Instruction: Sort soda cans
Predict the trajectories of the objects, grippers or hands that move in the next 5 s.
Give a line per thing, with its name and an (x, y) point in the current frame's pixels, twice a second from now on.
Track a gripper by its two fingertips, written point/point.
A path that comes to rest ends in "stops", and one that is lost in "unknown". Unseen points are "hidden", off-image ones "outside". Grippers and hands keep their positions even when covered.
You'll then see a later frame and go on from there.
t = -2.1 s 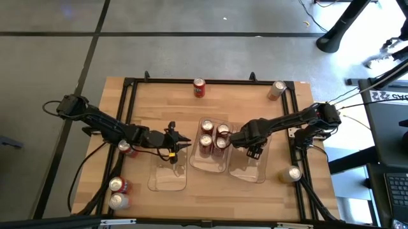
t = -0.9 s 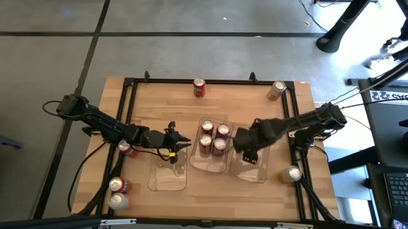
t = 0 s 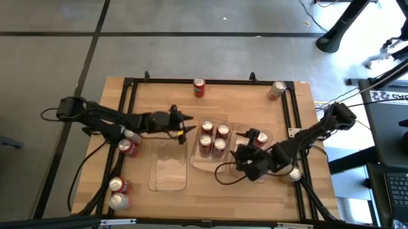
robot's left gripper: (194, 118)/(197, 125) (192, 76)/(199, 85) (196, 71)/(203, 79) (196, 75)/(203, 82) (196, 77)/(203, 84) (197, 77)/(203, 84) (198, 77)/(204, 84) (197, 79)/(204, 86) (197, 79)/(203, 86) (197, 73)/(204, 80) (193, 73)/(202, 82)
robot's right gripper: (230, 150)/(236, 133) (235, 145)/(240, 128) (236, 149)/(239, 132) (247, 158)/(248, 141) stops

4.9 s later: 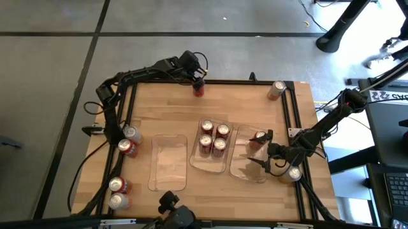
red soda can: (199, 88) (199, 88) (199, 88) (199, 87) (208, 92) (219, 97) (229, 106) (238, 118) (242, 125) (242, 129) (243, 134)
robot's left gripper: (193, 74)/(201, 82) (194, 73)/(203, 83) (195, 79)/(204, 88) (197, 80)/(204, 87) (198, 76)/(205, 84) (215, 85)/(220, 95) (226, 99)/(230, 112) (234, 108)/(236, 121) (241, 116)/(243, 129) (245, 121)/(246, 134) (244, 126)/(245, 138)
robot's right gripper: (248, 158)/(250, 141) (248, 158)/(250, 141) (248, 158)/(249, 141) (248, 159)/(249, 141) (248, 159)/(249, 141) (248, 159)/(249, 142) (252, 156)/(252, 137) (256, 152)/(256, 133) stops

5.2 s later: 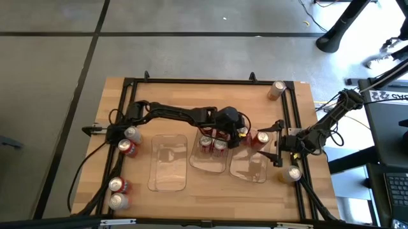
robot's left gripper: (245, 126)/(246, 137) (244, 126)/(246, 138) (245, 125)/(247, 138) (239, 121)/(241, 135) (202, 111)/(207, 125) (164, 109)/(175, 121) (162, 121)/(169, 135) (160, 118)/(170, 133) (155, 128)/(163, 143) (138, 142)/(149, 155) (131, 142)/(139, 157)

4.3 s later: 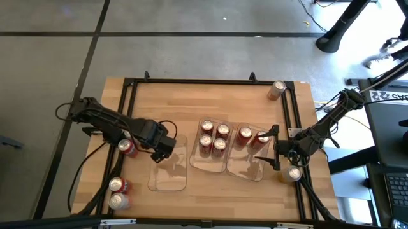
robot's left gripper: (144, 138)/(155, 152) (131, 144)/(140, 158) (134, 139)/(138, 155) (132, 142)/(137, 158) (128, 145)/(136, 160) (134, 144)/(143, 158) (127, 138)/(136, 152) (120, 138)/(128, 153) (121, 139)/(129, 153) (121, 145)/(129, 160) (124, 148)/(132, 162)

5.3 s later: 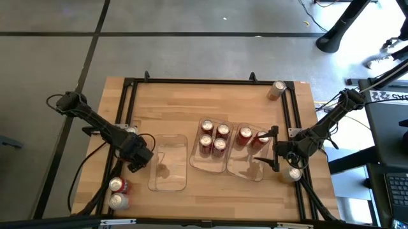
red soda can with blue label: hidden hidden hidden (163, 136) (195, 131) (222, 130) (236, 133) (242, 134) (244, 135) (244, 135) (244, 140)
robot's left gripper: (122, 151)/(131, 164) (120, 154)/(126, 163) (120, 151)/(128, 160) (145, 138)/(152, 147) (188, 127)/(191, 139) (217, 122)/(218, 135) (232, 124)/(233, 138) (237, 129)/(236, 142) (240, 127)/(240, 140) (239, 130)/(239, 142) (239, 135)/(238, 147)
robot's right gripper: (254, 158)/(253, 139) (254, 158)/(253, 139) (254, 158)/(253, 139) (254, 158)/(253, 139) (255, 159)/(253, 140) (258, 161)/(254, 142) (259, 142)/(260, 132) (256, 136)/(256, 134) (252, 137)/(252, 137) (250, 140)/(250, 139) (247, 144)/(247, 144)

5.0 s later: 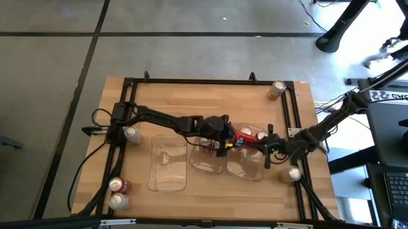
robot's left gripper: (239, 135)/(238, 147) (237, 140)/(236, 151) (238, 140)/(237, 149) (238, 143)/(237, 151) (237, 143)/(236, 151) (237, 146)/(236, 154) (237, 146)/(236, 154) (237, 146)/(236, 154) (235, 147)/(234, 155) (234, 148)/(233, 155) (232, 152)/(231, 159)
robot's right gripper: (247, 144)/(247, 144) (244, 151)/(244, 151) stops

